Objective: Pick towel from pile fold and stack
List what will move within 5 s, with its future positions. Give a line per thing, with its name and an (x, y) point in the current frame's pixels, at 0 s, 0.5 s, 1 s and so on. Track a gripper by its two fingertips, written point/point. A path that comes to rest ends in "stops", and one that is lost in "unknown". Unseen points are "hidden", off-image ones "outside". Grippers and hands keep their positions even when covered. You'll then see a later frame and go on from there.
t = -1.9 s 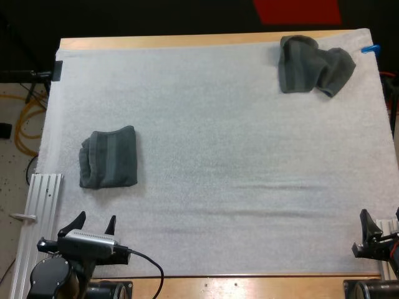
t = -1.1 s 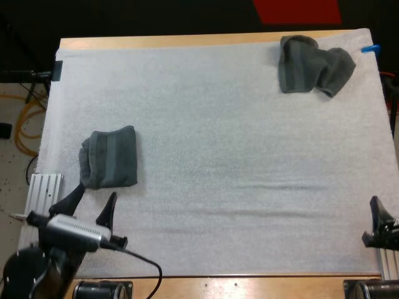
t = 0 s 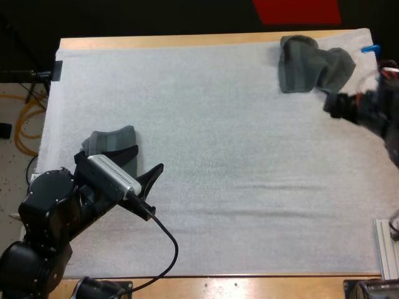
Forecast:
dark gray towel: (314, 66) (314, 66) (314, 66) (314, 66) (310, 60) (339, 85) (317, 121) (267, 155) (246, 166) (237, 172) (236, 177)
robot's right gripper: (333, 98)/(363, 91) (329, 79)/(355, 83) (335, 81)/(354, 94) (337, 87)/(338, 87) (344, 38)/(345, 38) (363, 31)/(363, 31) (328, 94)/(328, 94) (241, 149)/(241, 149) (211, 177)/(211, 176) (205, 181)/(222, 161) (250, 138)/(273, 124)

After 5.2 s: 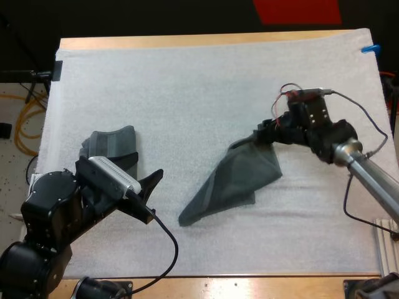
dark gray towel: (235, 179) (235, 179) (235, 179) (256, 137) (263, 124) (252, 148) (230, 173) (222, 184) (216, 192) stops
robot's left gripper: (138, 159)/(161, 173) (139, 162)/(161, 175) (139, 162)/(161, 175) (139, 162)/(161, 175) (139, 162)/(161, 175) (139, 162)/(161, 175) (139, 162)/(161, 175) (139, 162)/(161, 175) (139, 162)/(161, 175) (140, 161)/(162, 174) (150, 160)/(171, 172)
robot's right gripper: (264, 128)/(285, 119) (257, 135)/(275, 127) (265, 134)/(266, 134) (275, 90)/(275, 90) (295, 58)/(296, 58) (214, 160)/(214, 159) (179, 210)/(179, 209) (180, 210)/(180, 208) (185, 194)/(193, 167) (266, 122)/(287, 107) (261, 123)/(279, 116)

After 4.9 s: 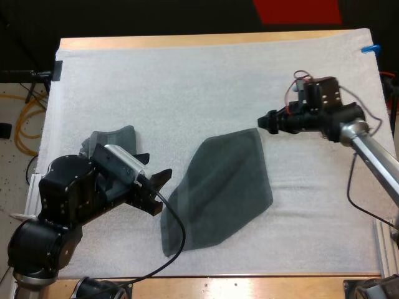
dark gray towel: (216, 192) (216, 192) (218, 194) (226, 204) (242, 209) (245, 209) (245, 209) (245, 209) (254, 168) (257, 158) (247, 210)
robot's left gripper: (150, 160)/(171, 172) (153, 159)/(174, 170) (153, 159)/(174, 169) (156, 155)/(176, 165) (190, 153)/(207, 160) (222, 170)/(239, 177) (225, 178)/(243, 184) (236, 181)/(238, 181) (241, 145)/(241, 145) (214, 128)/(215, 129) (199, 173)/(200, 173)
robot's right gripper: (264, 122)/(283, 113) (250, 131)/(266, 127) (254, 138)/(256, 137) (296, 175)/(296, 175) (321, 195)/(321, 195) (319, 185)/(319, 185) (319, 185)/(319, 185) (319, 185)/(319, 185) (315, 148)/(315, 148) (328, 119)/(328, 119) (321, 181)/(321, 181)

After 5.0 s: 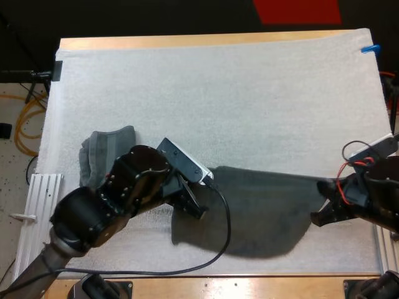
dark gray towel: (247, 210) (231, 189) (230, 173) (226, 175) stops
robot's left gripper: (199, 173)/(200, 173) (190, 142)/(190, 142) (195, 123)/(195, 123) (184, 105)/(200, 111) (157, 88)/(177, 95) (128, 146)/(149, 153) (127, 186)/(147, 192) (138, 201)/(156, 206) (138, 200)/(156, 205) (150, 207)/(167, 212) (168, 219)/(183, 217)
robot's right gripper: (321, 181)/(321, 181) (283, 134)/(283, 134) (285, 120)/(285, 120) (273, 113)/(297, 101) (290, 97)/(320, 83) (320, 136)/(355, 124) (311, 198)/(340, 190) (279, 216)/(300, 214) (269, 217)/(285, 218) (279, 215)/(280, 215) (279, 211)/(280, 211)

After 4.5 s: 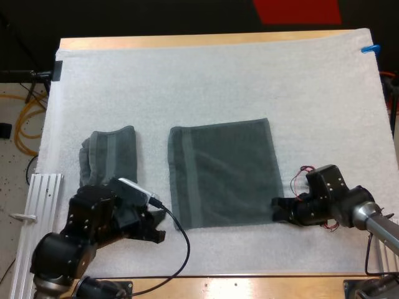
dark gray towel: (225, 176) (225, 175) (225, 175) (226, 180) (226, 183) (224, 172) (224, 165) (225, 162) stops
robot's left gripper: (150, 207)/(167, 212) (168, 219)/(183, 217) (187, 220)/(200, 216) (191, 225)/(191, 225) (186, 230)/(186, 230) (197, 192)/(198, 191) (183, 172)/(183, 172) (180, 169)/(185, 165) (178, 148)/(186, 143) (176, 136)/(185, 132) (158, 138)/(173, 141)
robot's right gripper: (279, 215)/(280, 215) (279, 211)/(280, 211) (279, 211)/(280, 211) (280, 210)/(280, 210) (287, 212)/(287, 212) (273, 179)/(273, 179) (275, 162)/(276, 162) (268, 156)/(277, 159) (261, 131)/(282, 127) (260, 120)/(283, 109) (284, 135)/(286, 134)

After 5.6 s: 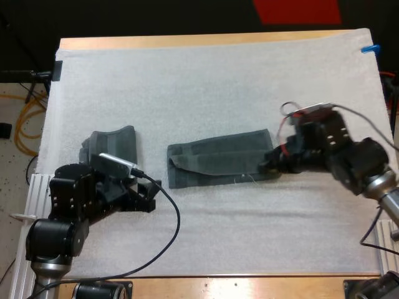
dark gray towel: (225, 161) (225, 161) (225, 161) (225, 161) (225, 160) (225, 158) (224, 157) (223, 155) stops
robot's left gripper: (136, 176)/(160, 181) (136, 186)/(160, 190) stops
robot's right gripper: (269, 153)/(269, 153) (245, 163)/(245, 163) (239, 176)/(239, 176) (236, 172)/(236, 172) (240, 174)/(240, 174) (237, 147)/(237, 147) (230, 98)/(230, 98) (255, 126)/(255, 126) (272, 154)/(272, 154) (269, 141)/(269, 141) (274, 107)/(274, 107)

